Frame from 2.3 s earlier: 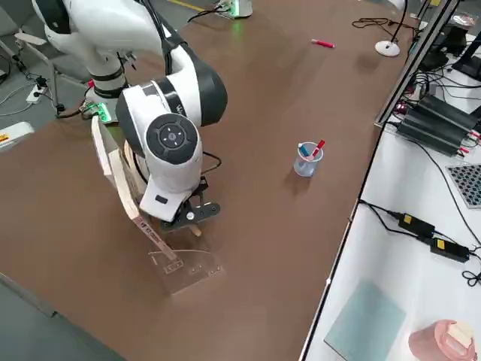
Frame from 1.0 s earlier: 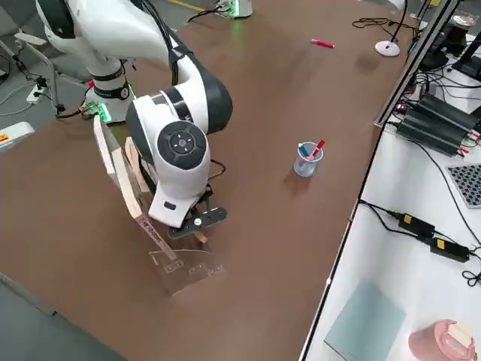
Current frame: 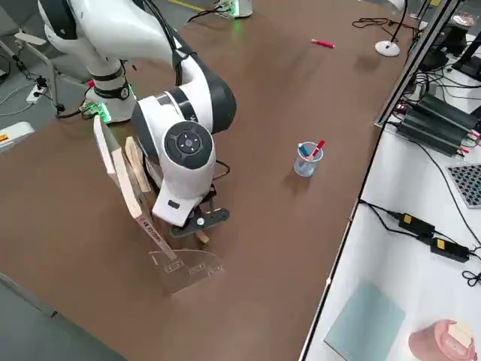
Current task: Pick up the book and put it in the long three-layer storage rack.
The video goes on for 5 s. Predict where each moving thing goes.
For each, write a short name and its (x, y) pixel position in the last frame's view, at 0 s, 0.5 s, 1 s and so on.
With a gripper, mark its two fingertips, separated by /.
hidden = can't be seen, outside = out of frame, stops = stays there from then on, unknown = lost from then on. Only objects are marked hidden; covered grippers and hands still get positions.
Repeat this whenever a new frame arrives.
robot's right gripper: (187, 209)/(192, 207) (189, 208)/(195, 207) (188, 210)/(197, 207) (187, 212)/(198, 207) (185, 209)/(197, 205) (177, 201)/(197, 194) (172, 189)/(204, 177) (181, 182)/(213, 168) (191, 180)/(221, 165) (203, 178)/(230, 160) (238, 163)/(257, 142)

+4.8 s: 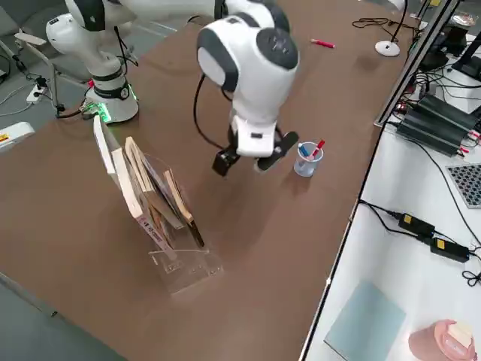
robot's right gripper: (224, 172)/(246, 152) (251, 156)/(267, 134) (264, 150)/(276, 128) (277, 138)/(289, 118) (285, 103)/(298, 86) (272, 80)/(285, 64) (258, 66)/(272, 51) (253, 55)/(267, 41) (251, 58)/(266, 43) stops

